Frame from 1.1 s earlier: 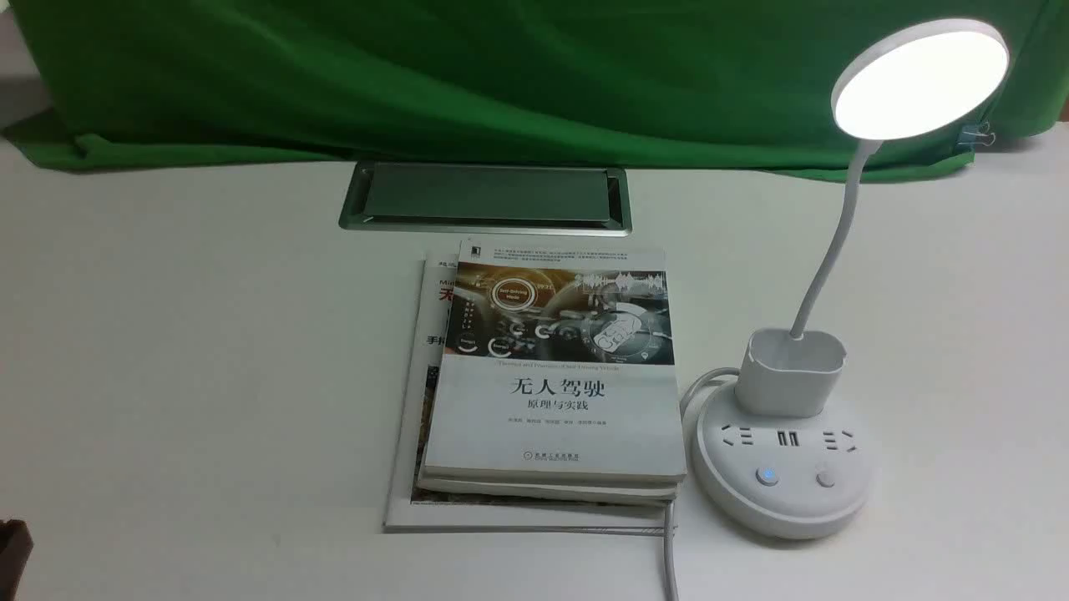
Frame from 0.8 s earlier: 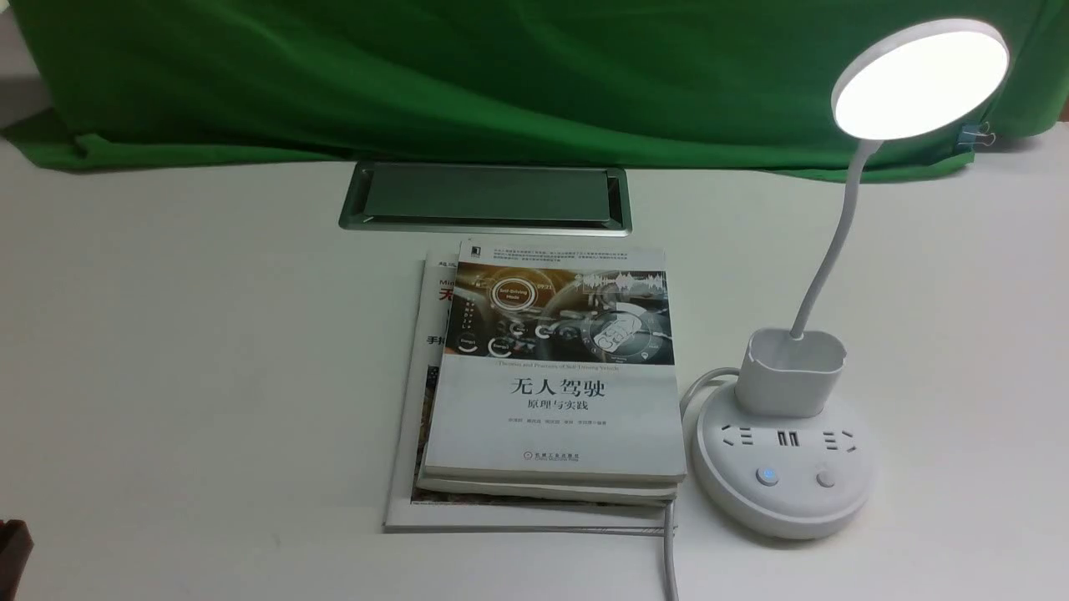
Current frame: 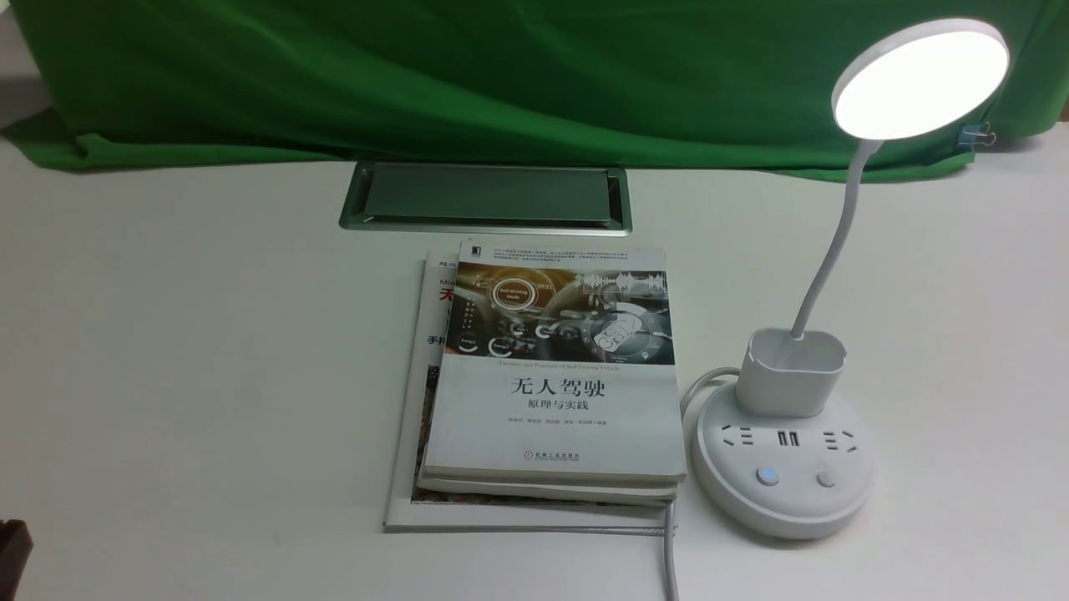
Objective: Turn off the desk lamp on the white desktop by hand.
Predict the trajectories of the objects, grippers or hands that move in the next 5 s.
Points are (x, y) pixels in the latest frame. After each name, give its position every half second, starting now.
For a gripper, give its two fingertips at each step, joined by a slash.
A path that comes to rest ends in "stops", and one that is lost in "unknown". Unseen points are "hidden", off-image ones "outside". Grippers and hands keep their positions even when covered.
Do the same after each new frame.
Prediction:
robot's right gripper: outside outside (1053, 509)/(1061, 508) (880, 487)/(886, 486) (826, 461)/(831, 460) (825, 461)/(829, 460) (824, 461)/(828, 460) (822, 467)/(826, 467) (829, 438)/(833, 437) (821, 472)/(826, 471) (848, 443)/(853, 442)

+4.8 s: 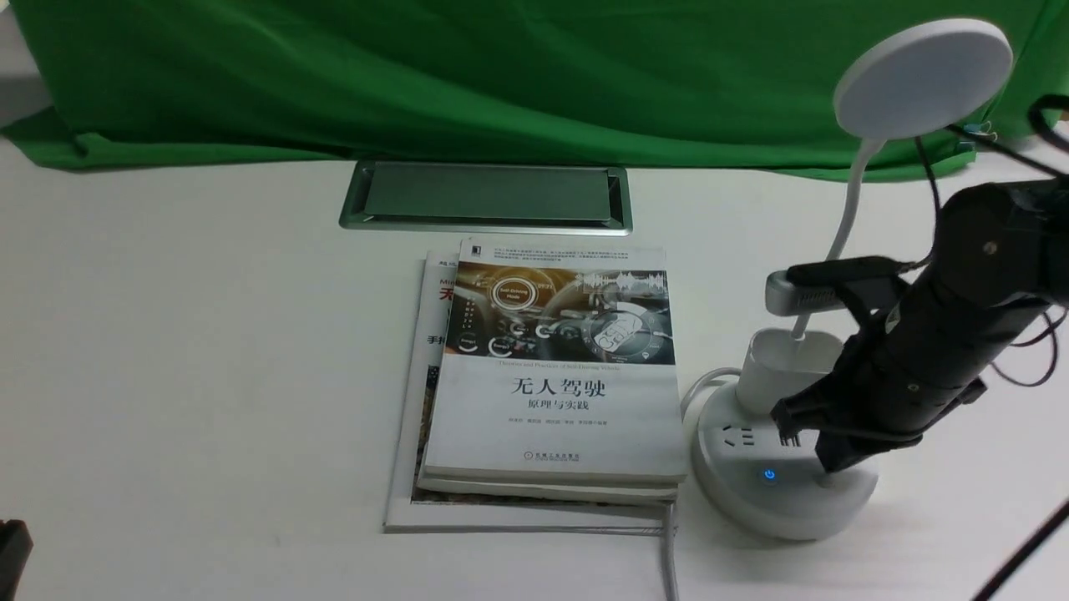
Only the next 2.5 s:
robot's right gripper: (825, 459)/(830, 458) (935, 537)/(940, 535) outside outside outside outside

